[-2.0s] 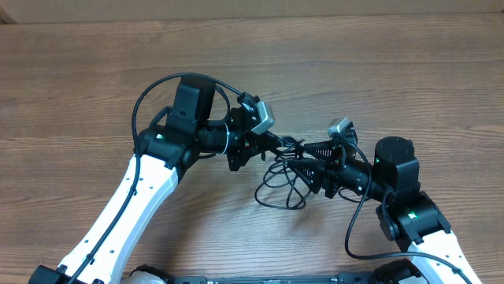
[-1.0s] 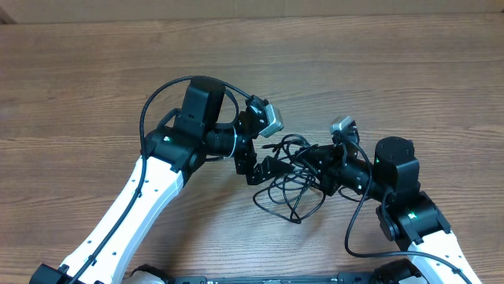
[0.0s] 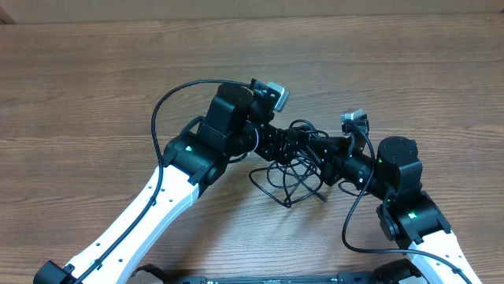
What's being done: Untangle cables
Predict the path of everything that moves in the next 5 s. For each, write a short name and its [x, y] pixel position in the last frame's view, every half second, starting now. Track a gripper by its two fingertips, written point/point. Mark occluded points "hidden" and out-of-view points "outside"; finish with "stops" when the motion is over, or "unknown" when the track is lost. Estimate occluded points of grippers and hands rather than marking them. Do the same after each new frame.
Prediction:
tangled black cables: [294, 163] [295, 157] [295, 155] [295, 154] [296, 153] [289, 150] [273, 153] [278, 153] [283, 153] [281, 148] [279, 139]
robot's left gripper: [274, 118]/[307, 136] [271, 119]/[305, 131] [277, 119]/[301, 127] [289, 119]/[302, 124] [298, 122]/[299, 123] [290, 122]/[290, 122] [269, 128]/[270, 128] [284, 126]/[285, 126] [285, 127]/[285, 127] [275, 120]/[276, 120] [265, 113]/[265, 113]
robot's right gripper: [305, 140]/[305, 140] [307, 134]/[307, 134] [308, 130]/[308, 130] [305, 131]/[305, 131] [304, 132]/[304, 132] [295, 143]/[311, 133] [298, 141]/[313, 133] [295, 148]/[310, 137] [303, 142]/[303, 142] [304, 142]/[304, 142] [305, 143]/[312, 139]

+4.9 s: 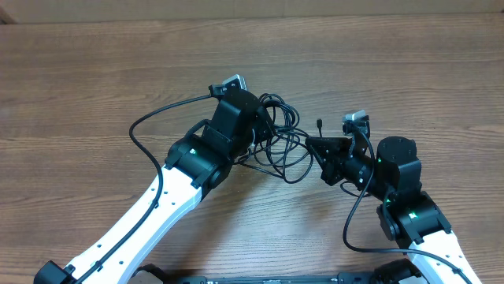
tangled black cables: [278, 137] [282, 146] [281, 143] [279, 141] [280, 140] [291, 142] [307, 143] [306, 142] [309, 142] [313, 144] [315, 147]
robot's left gripper: [265, 113]/[265, 113] [280, 120]/[280, 120] [290, 121]/[291, 121] [274, 122]/[275, 122] [269, 117]/[269, 117] [288, 115]/[288, 115] [297, 119]/[297, 119] [292, 119]/[292, 119] [300, 118]/[300, 118] [298, 123]/[298, 123] [306, 123]/[307, 123]
robot's right gripper: [308, 141]/[309, 141] [297, 143]/[311, 135] [302, 141]/[303, 141] [304, 139]/[304, 139] [305, 141]/[316, 138] [309, 133]/[339, 126] [326, 129]/[360, 129] stops

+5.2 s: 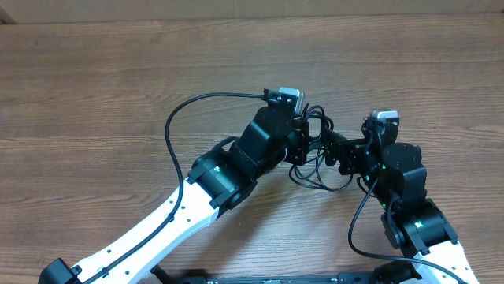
tangled black cables: [316, 148] [314, 154] [312, 157] [312, 155] [310, 147] [307, 139] [306, 143] [315, 159] [313, 159] [310, 155] [310, 155]
robot's left gripper: [306, 125]/[306, 125] [306, 129]/[306, 129] [308, 131]/[308, 131] [301, 125]/[302, 125] [297, 122]/[298, 122] [290, 116]/[290, 116] [303, 125]/[303, 125] [318, 137]/[318, 137] [308, 127]/[308, 127] [294, 121]/[295, 121] [289, 122]/[289, 122]
robot's right gripper: [326, 129]/[360, 127] [317, 135]/[342, 126] [325, 132]/[325, 132] [328, 131]/[328, 131] [337, 132]/[337, 132] [346, 133]/[346, 133] [333, 133]/[355, 135] [328, 141]/[335, 139] [329, 141]/[329, 141] stops

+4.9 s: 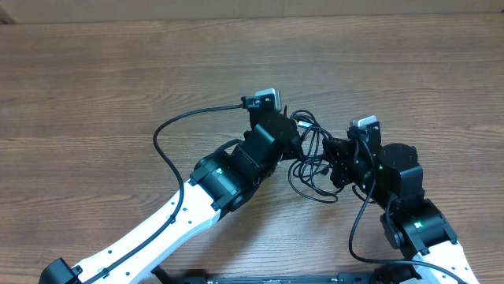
tangled black cables: [310, 155] [310, 154] [307, 152] [304, 143] [301, 144] [309, 149] [315, 150] [322, 150] [324, 151] [336, 161] [342, 167]
robot's left gripper: [289, 123]/[290, 123] [287, 121]/[287, 121] [285, 117]/[285, 117] [285, 108]/[285, 107] [300, 117]/[300, 117] [307, 119]/[307, 119] [311, 119]/[311, 119] [325, 123]/[325, 123] [328, 124]/[328, 124] [338, 147]/[339, 147] [335, 157]/[335, 158]
robot's right gripper: [328, 141]/[328, 141] [328, 141]/[328, 141] [330, 145]/[330, 145] [332, 147]/[332, 147] [317, 147]/[344, 140] [319, 148]/[349, 141] [328, 140]/[364, 142] [316, 144]/[350, 139] [320, 144]/[355, 140] [345, 140]/[381, 152] [352, 140]/[374, 149]

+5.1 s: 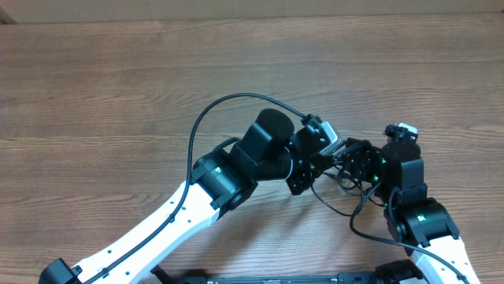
tangled black cables: [343, 169] [341, 161] [336, 146] [336, 133] [339, 133] [341, 134] [341, 134] [341, 134] [339, 134] [321, 128] [304, 121]
robot's left gripper: [331, 160]/[331, 160] [309, 157]/[309, 157] [286, 139]/[299, 150] [279, 129]/[311, 154] [300, 134]/[330, 150] [321, 147]/[351, 159] [318, 147]/[342, 154] [320, 150]/[335, 154] [324, 157]/[324, 157] [326, 126]/[326, 127] [305, 114]/[305, 114]
robot's right gripper: [351, 141]/[376, 151] [357, 144]/[372, 151] [370, 146]/[372, 147] [360, 140]/[383, 153] [384, 146]/[406, 176] [388, 145]/[408, 178] [386, 146]/[406, 177] [385, 147]/[403, 176] [384, 149]/[401, 176] [363, 139]/[384, 156] [334, 135]/[352, 137]

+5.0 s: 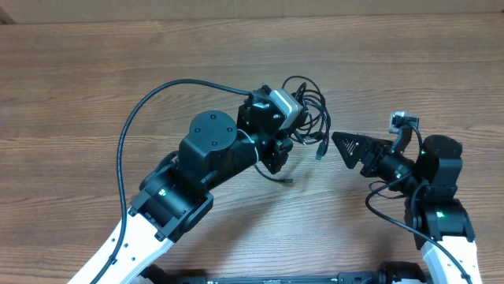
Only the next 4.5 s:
tangled black cables: [304, 121] [321, 132] [336, 144] [341, 146] [343, 140] [337, 133] [329, 132] [321, 133] [317, 137] [315, 141]
robot's left gripper: [305, 114]/[305, 114] [327, 127]/[327, 127] [344, 153]/[344, 153] [323, 138]/[323, 139] [305, 128]/[305, 128] [262, 110]/[292, 131] [290, 129]/[317, 162] [290, 127]/[319, 154] [282, 122]/[314, 146] [295, 127]/[296, 127]
robot's right gripper: [334, 135]/[352, 137] [328, 139]/[343, 136] [332, 137]/[346, 139] [351, 141]/[356, 144] [354, 143]/[354, 143] [345, 138]/[345, 138] [337, 136]/[337, 136] [329, 137]/[329, 137] [324, 144]/[324, 144] [324, 145]/[324, 145]

